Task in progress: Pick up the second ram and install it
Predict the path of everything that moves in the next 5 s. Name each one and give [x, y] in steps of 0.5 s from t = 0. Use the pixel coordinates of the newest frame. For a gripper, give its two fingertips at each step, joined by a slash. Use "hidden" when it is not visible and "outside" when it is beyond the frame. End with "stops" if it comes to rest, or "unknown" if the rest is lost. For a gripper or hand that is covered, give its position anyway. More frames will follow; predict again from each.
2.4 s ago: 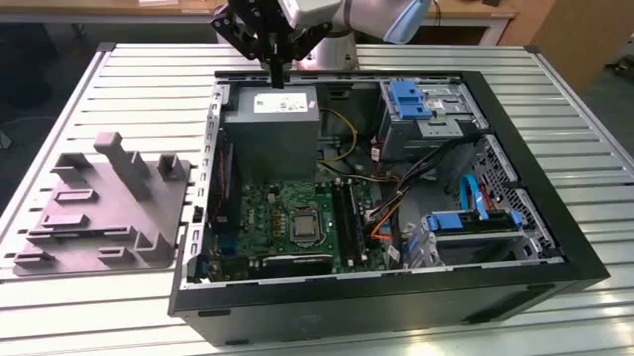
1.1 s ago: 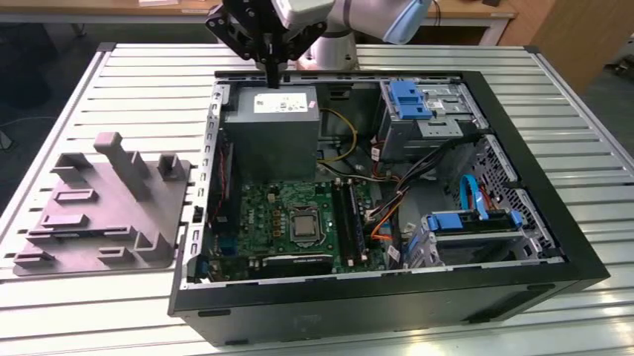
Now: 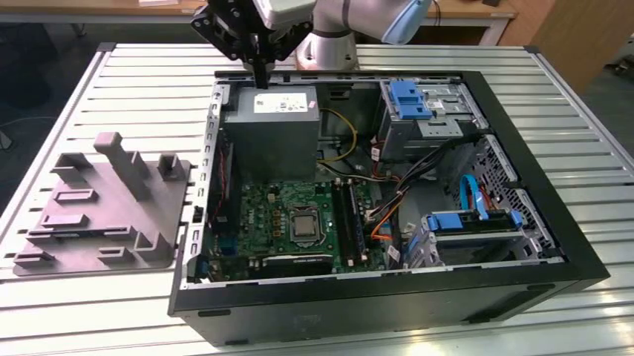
gripper: [266, 90]/[266, 90] [256, 91]/[256, 91] [245, 91]/[245, 91] [234, 92]/[234, 92] [222, 92]/[222, 92] [212, 92]/[212, 92] [202, 93]/[202, 93] [192, 93]/[192, 93] [182, 94]/[181, 94] [171, 94]/[171, 94] [163, 95]/[163, 95]

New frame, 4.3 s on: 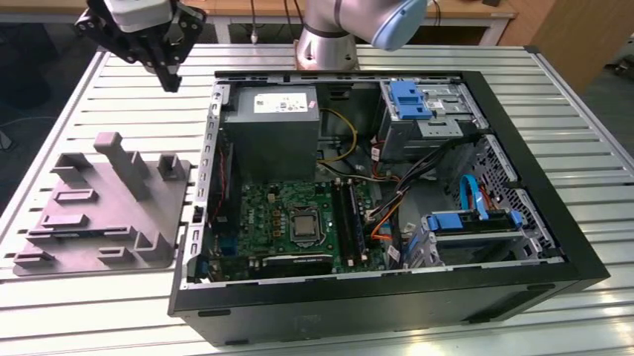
gripper: [175, 94]/[175, 94] [166, 95]/[165, 95] [160, 96]/[159, 96] [154, 98]/[154, 98] [147, 100]/[147, 100] [142, 101]/[142, 101] [138, 103]/[138, 103] [134, 104]/[134, 104] [130, 106]/[130, 106] [126, 107]/[126, 107] [122, 108]/[121, 108]

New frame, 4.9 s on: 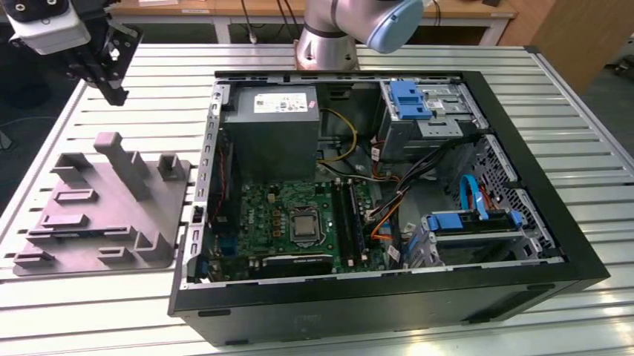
gripper: [123, 107]/[122, 107] [118, 108]/[118, 108] [114, 109]/[114, 109] [110, 110]/[110, 110] [105, 110]/[105, 110] [100, 111]/[100, 111] [94, 112]/[94, 112] [90, 113]/[90, 113] [87, 115]/[87, 115] [84, 118]/[84, 118] [81, 121]/[81, 121]

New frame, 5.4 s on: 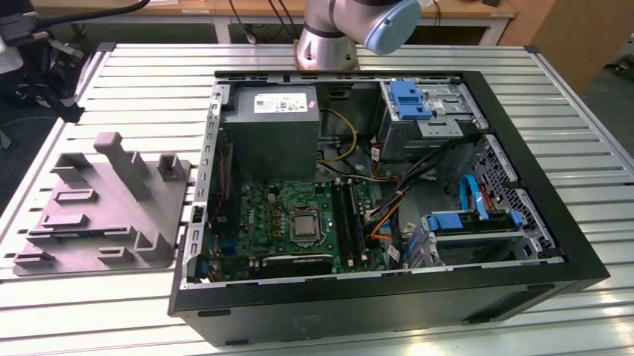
gripper: [79, 124]/[79, 124] [77, 127]/[77, 127] [75, 131]/[75, 131] [74, 136]/[74, 136] [75, 141]/[74, 141] [75, 145]/[75, 145] [73, 149]/[73, 149] [71, 153]/[70, 153] [68, 157]/[68, 157] [67, 161]/[67, 161] [66, 165]/[66, 165]

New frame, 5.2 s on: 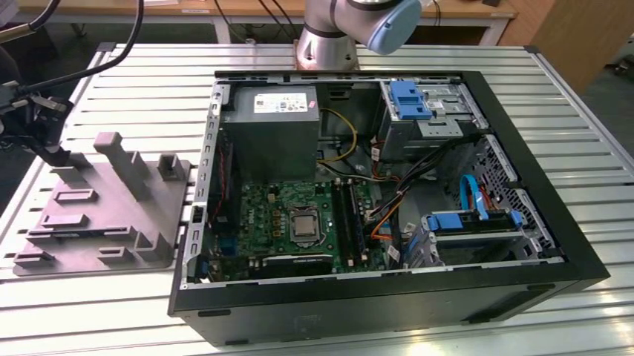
gripper: [66, 166]/[65, 166] [65, 170]/[65, 170] [65, 174]/[64, 174] [64, 178]/[64, 178] [63, 181]/[63, 181] [62, 184]/[62, 184] [61, 187]/[61, 187] [60, 191]/[60, 191] [59, 195]/[59, 195] stops

